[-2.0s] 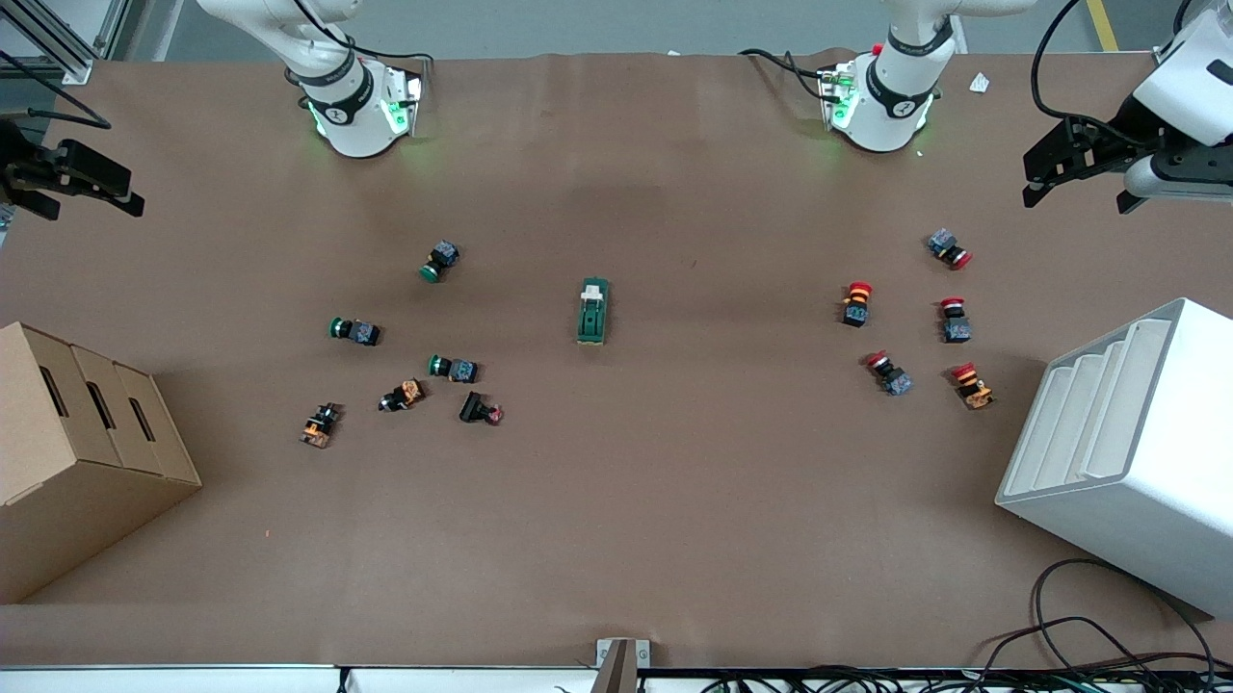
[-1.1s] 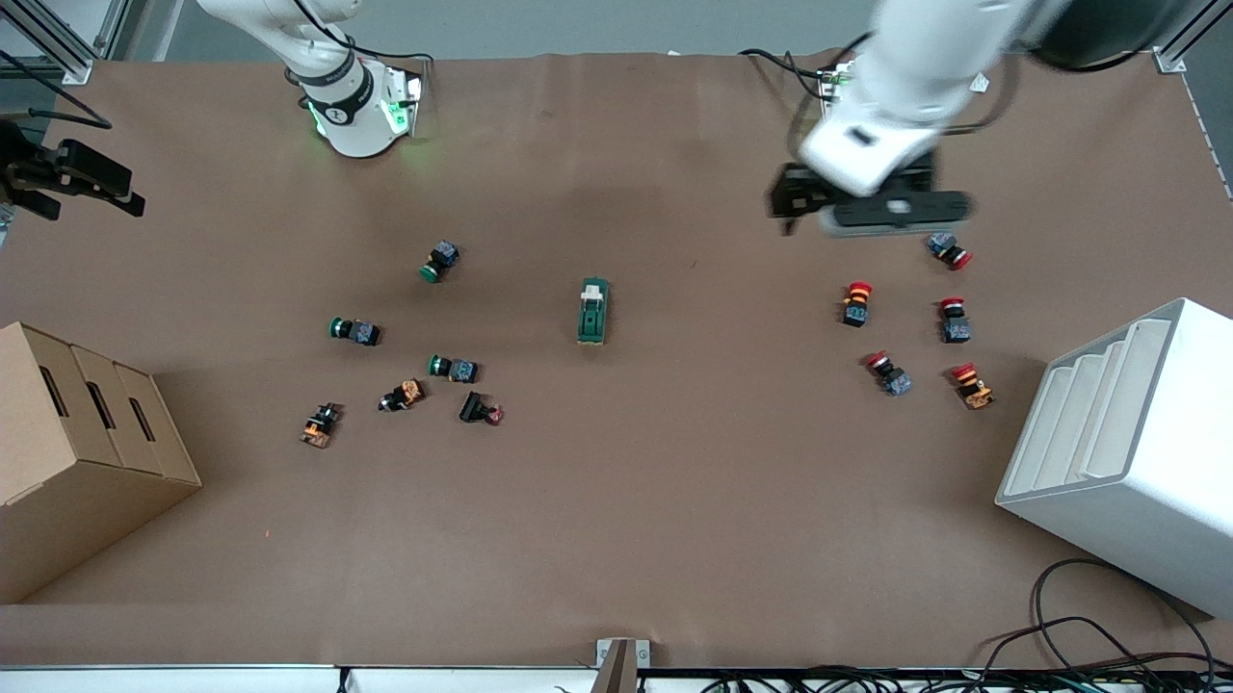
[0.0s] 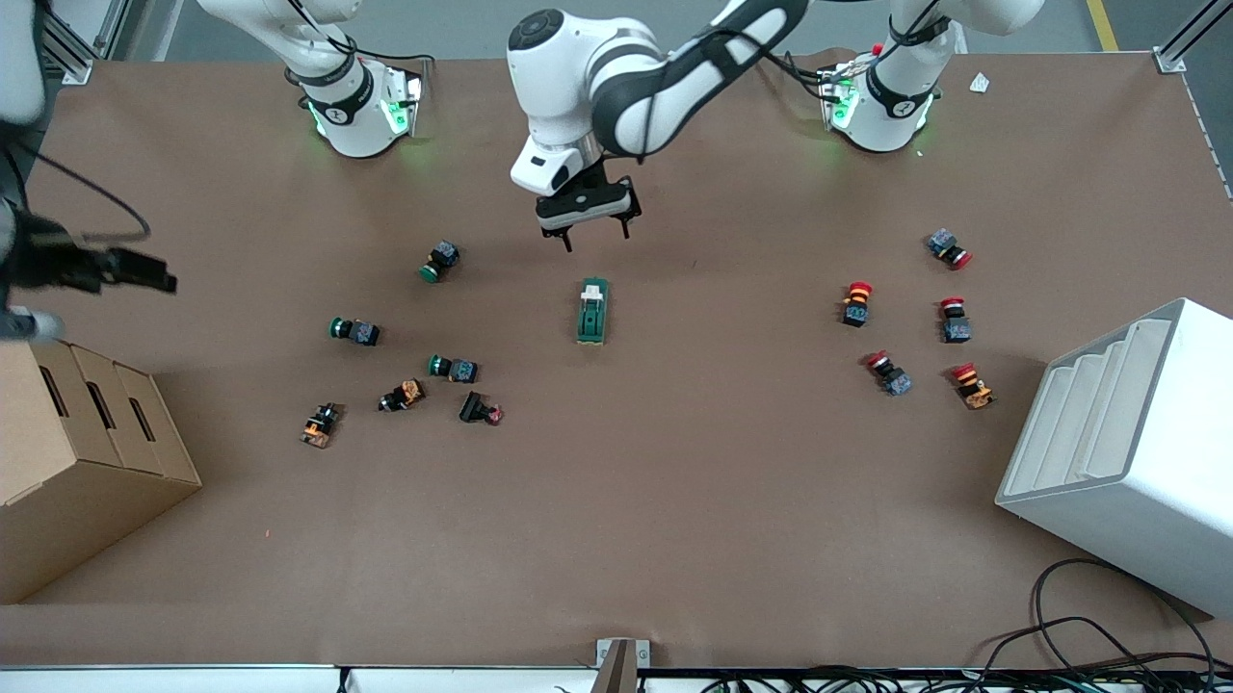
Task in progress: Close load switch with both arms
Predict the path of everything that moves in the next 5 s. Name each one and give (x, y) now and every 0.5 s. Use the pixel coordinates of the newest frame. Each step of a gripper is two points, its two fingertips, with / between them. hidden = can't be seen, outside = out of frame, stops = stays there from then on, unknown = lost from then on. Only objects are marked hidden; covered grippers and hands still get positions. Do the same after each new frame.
load switch lever with white handle: (591, 296) (591, 296) (591, 296) (591, 296) (591, 296) (591, 296) (591, 296) (591, 312) (591, 321) stops
robot's left gripper: (571, 248)/(624, 235) (565, 270)/(612, 258) (569, 281)/(615, 273) (574, 294)/(620, 292) stops
robot's right gripper: (100, 283)/(170, 283) (197, 322)/(257, 330) (436, 323)/(486, 346) (548, 329)/(592, 353) (571, 307)/(613, 328) (585, 289)/(626, 312) (587, 289)/(627, 313) (591, 312)/(631, 337) (596, 317)/(636, 342) (595, 324)/(635, 349) (593, 334)/(633, 358)

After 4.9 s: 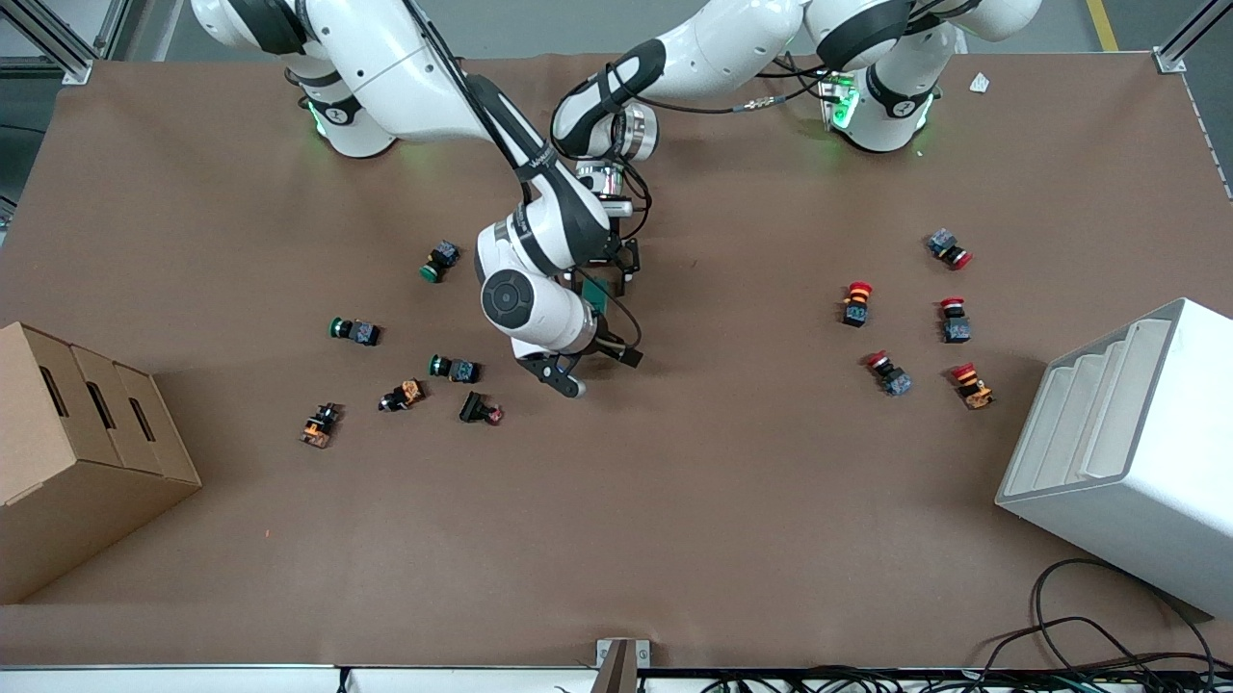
robot's left gripper: (575, 296)/(621, 297) (575, 296)/(621, 297) (577, 300)/(623, 300) (575, 299)/(621, 293) (572, 291)/(617, 281) (566, 277)/(612, 266) (582, 289)/(641, 275) (713, 309)/(788, 295) (902, 310)/(987, 298) (1056, 249)/(1144, 248) (1034, 218)/(1119, 220)
robot's right gripper: (595, 331)/(634, 355) (522, 357)/(567, 378) (289, 360)/(348, 372) (186, 332)/(250, 338) (175, 290)/(242, 295) (153, 276)/(223, 281) (103, 269)/(178, 269) (72, 249)/(149, 250) (85, 238)/(159, 244) (102, 234)/(177, 239) (82, 209)/(157, 216)

